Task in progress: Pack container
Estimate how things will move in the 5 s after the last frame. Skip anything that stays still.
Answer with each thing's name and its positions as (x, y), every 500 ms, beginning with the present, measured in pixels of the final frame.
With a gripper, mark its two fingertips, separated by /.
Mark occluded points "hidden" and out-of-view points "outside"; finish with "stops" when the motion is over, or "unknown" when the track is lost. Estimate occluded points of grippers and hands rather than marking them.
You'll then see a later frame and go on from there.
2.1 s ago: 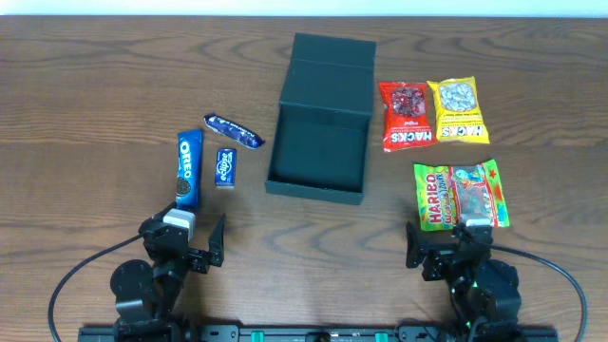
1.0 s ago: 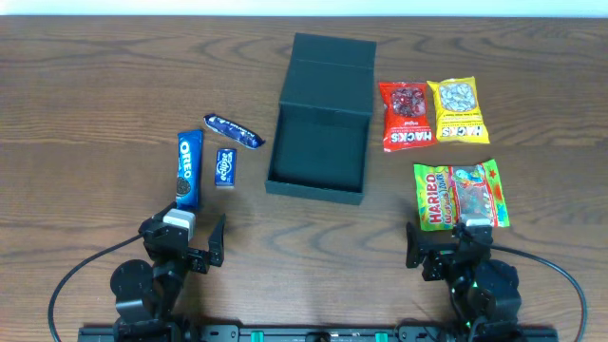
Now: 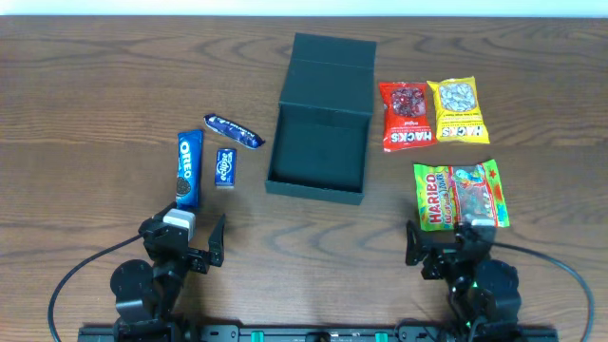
green Haribo candy bag: (461, 195) (461, 195) (461, 195) (461, 195) (461, 195) (457, 192) (450, 189) (444, 180) (421, 158) (373, 143) (327, 161)
right gripper: (409, 221)/(461, 222) (410, 211)/(460, 221) (413, 200)/(461, 220) (428, 191)/(465, 224) (443, 181)/(469, 227) (448, 179)/(467, 221) (448, 181)/(460, 209) (447, 181)/(456, 197) (431, 164)/(436, 174) (386, 143)/(389, 150) (338, 147)/(341, 153)

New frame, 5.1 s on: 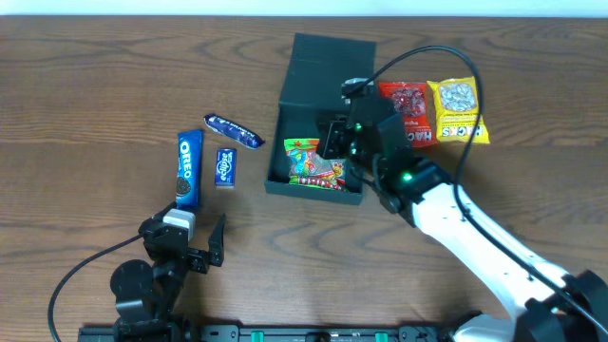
dark green box with open lid: (322, 120) (322, 120) (322, 120) (322, 120) (322, 120) (322, 120) (324, 120) (329, 120) (337, 118) (332, 123) (332, 125)
right gripper: (328, 147)/(332, 154) (327, 159)/(333, 162) (316, 166)/(324, 168) (300, 160)/(309, 162) (315, 148)/(337, 150) (337, 147)/(370, 151) (351, 163)/(380, 168) (356, 170)/(375, 173) (364, 169)/(380, 171) stops

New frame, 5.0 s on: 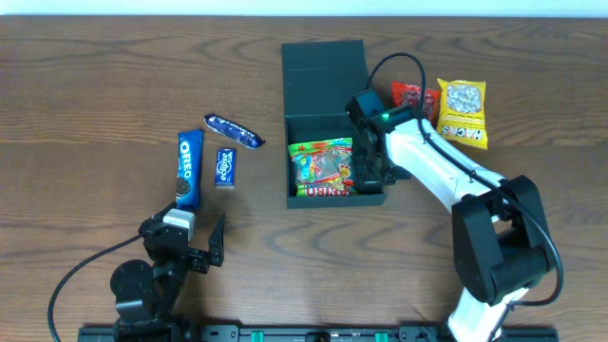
blue Oreo pack: (189, 170) (189, 170) (189, 170) (189, 170) (189, 170) (189, 170) (189, 170) (189, 170) (189, 170) (189, 170) (204, 156)
left gripper: (175, 203)/(224, 215) (175, 203)/(224, 215) (175, 203)/(224, 215) (187, 201)/(234, 217) (202, 199)/(247, 220) (180, 176)/(227, 189) (159, 153)/(207, 158) (151, 143)/(198, 143) (162, 152)/(204, 153) (173, 157)/(200, 158) (192, 144)/(211, 145)
right gripper: (366, 172)/(382, 171) (374, 157)/(410, 158) (381, 142)/(439, 145) (387, 142)/(449, 146) (392, 146)/(454, 150) (391, 139)/(453, 142) (389, 132)/(452, 133) (387, 125)/(449, 124) (384, 121)/(445, 118) (384, 120)/(445, 117) (410, 114)/(470, 115)

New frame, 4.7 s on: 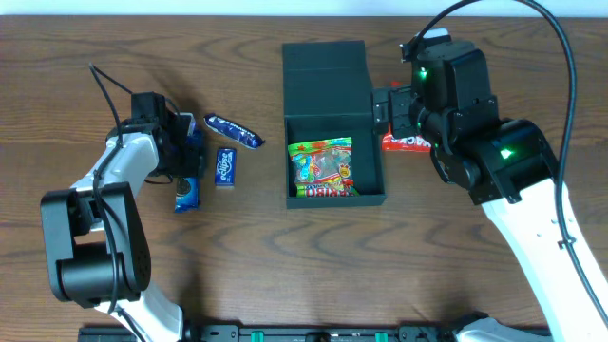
blue Oreo pack: (189, 170) (213, 147) (238, 125) (322, 130) (358, 141) (370, 149) (359, 159) stops
left gripper: (179, 159)/(197, 160) (201, 134)/(221, 135) (223, 110)/(244, 110) (310, 116)/(333, 120) (345, 126)/(367, 130) (357, 134)/(376, 138) (315, 106)/(352, 118) (185, 84)/(239, 84) (149, 82)/(203, 81) (127, 81)/(181, 80) (127, 81)/(181, 80)
right gripper: (384, 119)/(445, 116) (428, 111)/(487, 115) (472, 103)/(529, 114) (498, 99)/(555, 116) (496, 100)/(553, 117) (495, 103)/(552, 120) (491, 105)/(548, 121) (425, 93)/(474, 101) (406, 100)/(449, 107) (396, 108)/(428, 114) (404, 106)/(420, 109)

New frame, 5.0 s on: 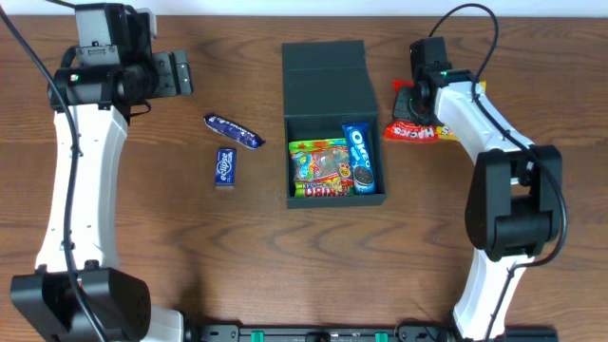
red Hacks candy bag: (413, 112) (409, 69) (350, 101) (321, 129) (318, 142) stops
right gripper: (404, 106)/(420, 109) (403, 70)/(420, 72) (357, 96)/(360, 106) (332, 121)/(329, 134) (326, 134)/(323, 146) (326, 136)/(323, 148) (328, 129)/(324, 155) (350, 86)/(342, 124) (415, 70)/(436, 91) (448, 85)/(487, 94) (448, 98)/(480, 107)

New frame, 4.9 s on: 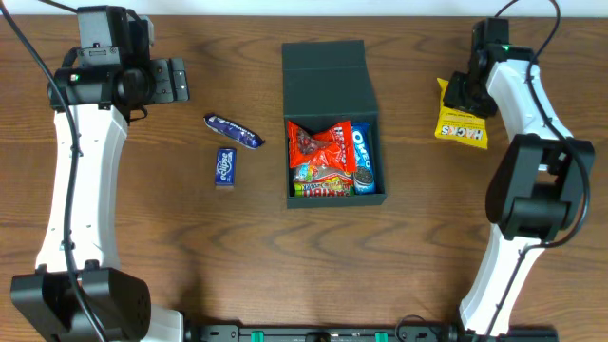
yellow Hacks candy bag: (462, 113) (465, 108) (409, 104) (354, 100) (320, 114) (317, 150) (315, 169) (315, 173) (313, 165) (312, 163) (315, 171)
right gripper: (447, 97)/(483, 107) (454, 101)/(471, 106) (412, 96)/(420, 104) (371, 91)/(370, 102) (344, 103)/(337, 116) (337, 135)/(331, 148) (332, 156)/(326, 168) (331, 161)/(326, 173) (331, 152)/(325, 164) (331, 150)/(325, 162) (332, 158)/(326, 170)

